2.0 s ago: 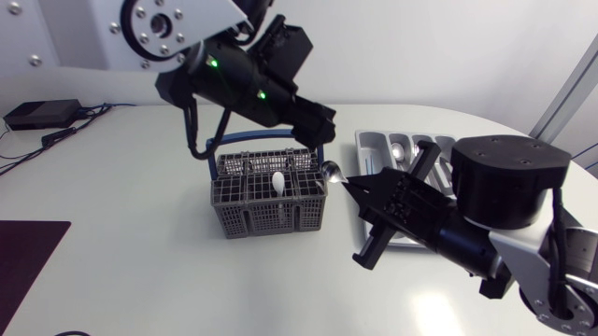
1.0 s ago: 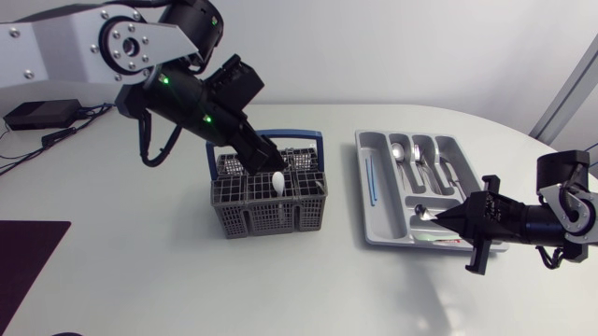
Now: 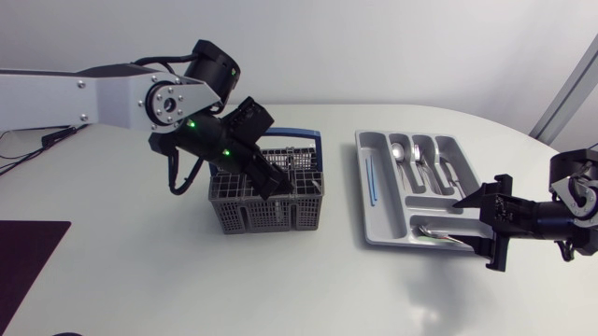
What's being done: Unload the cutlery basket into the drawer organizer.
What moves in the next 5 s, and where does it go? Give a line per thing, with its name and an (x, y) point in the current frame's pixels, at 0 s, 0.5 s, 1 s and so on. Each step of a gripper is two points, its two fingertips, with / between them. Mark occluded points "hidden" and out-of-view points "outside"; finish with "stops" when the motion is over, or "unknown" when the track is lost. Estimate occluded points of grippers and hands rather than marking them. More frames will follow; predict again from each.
robot's left gripper: (271, 176)/(292, 198) (270, 183)/(285, 199) (276, 188)/(281, 193) (274, 186)/(277, 189) (271, 185)/(276, 190) (275, 171)/(289, 190) (275, 180)/(288, 199) (276, 188)/(284, 200) (277, 194)/(280, 198) (279, 197)/(279, 198) (282, 191)/(282, 191)
robot's right gripper: (447, 239)/(452, 209) (446, 247)/(452, 211) (447, 247)/(455, 211) (448, 247)/(456, 210) (449, 246)/(457, 209) (449, 249)/(457, 212) (450, 249)/(458, 212) (449, 250)/(458, 213) stops

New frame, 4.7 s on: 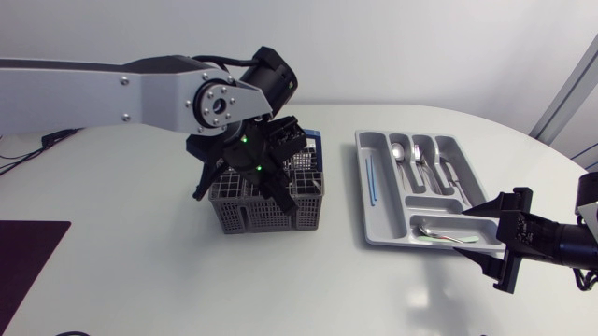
white plastic spoon: hidden hidden (278, 185) (275, 175) (273, 162) (306, 160) (337, 196) (354, 220) (356, 225) (353, 227) (392, 225)
robot's left gripper: (279, 195)/(279, 196) (280, 187)/(280, 188) (277, 180)/(277, 180) (273, 171)/(273, 171) (268, 154)/(269, 155) (298, 160)/(299, 161) (330, 211)/(330, 212) (342, 233)/(342, 234) (346, 230)/(346, 231) (338, 190)/(339, 220) (315, 147)/(320, 192)
robot's right gripper: (451, 252)/(461, 215) (451, 253)/(460, 217) (452, 254)/(461, 217) (453, 253)/(462, 216) (453, 255)/(463, 217) (434, 262)/(440, 214) (392, 254)/(397, 198) (359, 240)/(364, 202) (350, 234)/(351, 224) (350, 234)/(350, 233) (412, 220)/(412, 219)

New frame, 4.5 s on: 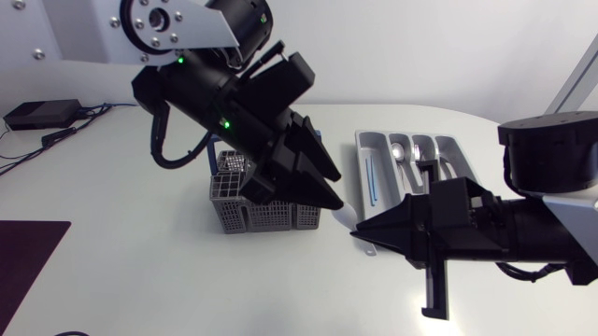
white plastic spoon: (353, 227) (392, 225) (432, 222) (451, 225) (443, 233) (438, 238) stops
robot's left gripper: (338, 190)/(339, 220) (315, 147)/(320, 192) (312, 158)/(307, 209) (312, 159)/(301, 208) (312, 160)/(298, 207) (322, 159)/(305, 202) (323, 177)/(309, 201) (319, 190)/(315, 196) (319, 188)/(318, 189) (319, 185)/(319, 185) (320, 175)/(320, 176)
robot's right gripper: (350, 234)/(350, 233) (412, 220)/(412, 219) (450, 219)/(450, 219) (450, 227)/(450, 227) (446, 243)/(447, 225) (448, 240)/(456, 203) (445, 241)/(456, 202) (441, 236)/(457, 197) (439, 245)/(455, 206) stops

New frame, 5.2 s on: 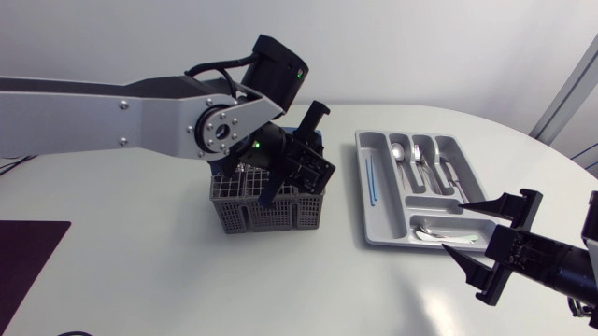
metal teaspoon: hidden hidden hidden hidden hidden hidden (374, 161) (388, 166) stops
robot's left gripper: (321, 176)/(320, 177) (329, 170)/(329, 170) (329, 166)/(329, 166) (333, 161)/(333, 161) (334, 154)/(334, 155) (335, 146)/(334, 146) (374, 140)/(374, 140) (364, 144)/(364, 144) (369, 150)/(369, 151) stops
robot's right gripper: (441, 247)/(458, 207) (439, 253)/(456, 213) (439, 253)/(456, 214) (438, 254)/(455, 214) (437, 254)/(454, 214) (438, 250)/(456, 210) (427, 222)/(459, 185) (393, 201)/(426, 170) (383, 182)/(403, 163) (382, 170)/(390, 161) (383, 166)/(385, 164)

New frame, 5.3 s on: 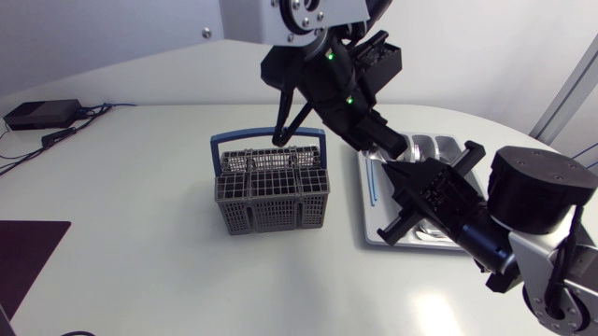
metal teaspoon: (392, 168) (398, 177) (437, 205) (447, 217) (447, 227) (448, 234) stops
robot's left gripper: (366, 153)/(368, 155) (335, 80)/(375, 103) (287, 64)/(329, 90) (233, 61)/(277, 89) (215, 109)/(254, 138) (199, 133)/(236, 164) (193, 179)/(225, 210) (192, 186)/(222, 215) (191, 185)/(219, 214) (189, 185)/(217, 214) (160, 169)/(195, 197)
robot's right gripper: (382, 166)/(383, 165) (389, 178)/(390, 177) (427, 209)/(427, 209) (440, 220)/(440, 219) (444, 235)/(444, 233) (426, 230)/(432, 196) (358, 211)/(371, 177) (330, 200)/(346, 169) (323, 203)/(339, 171) (325, 203)/(342, 171) (368, 178)/(398, 144)

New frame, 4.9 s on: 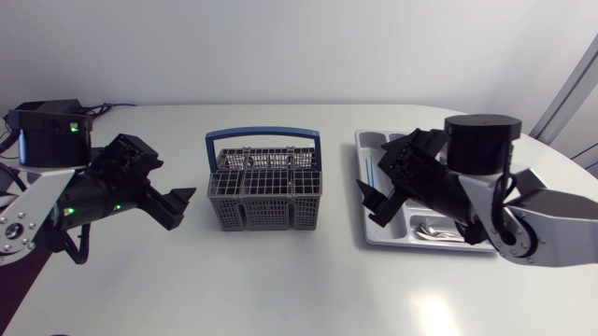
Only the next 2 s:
robot's left gripper: (164, 169)/(198, 199) (146, 168)/(185, 196) (117, 166)/(162, 190) (104, 179)/(153, 200) (87, 198)/(139, 209)
robot's right gripper: (357, 183)/(384, 148) (418, 164)/(462, 135) (466, 168)/(522, 146) (483, 180)/(544, 164) (476, 199)/(534, 193)

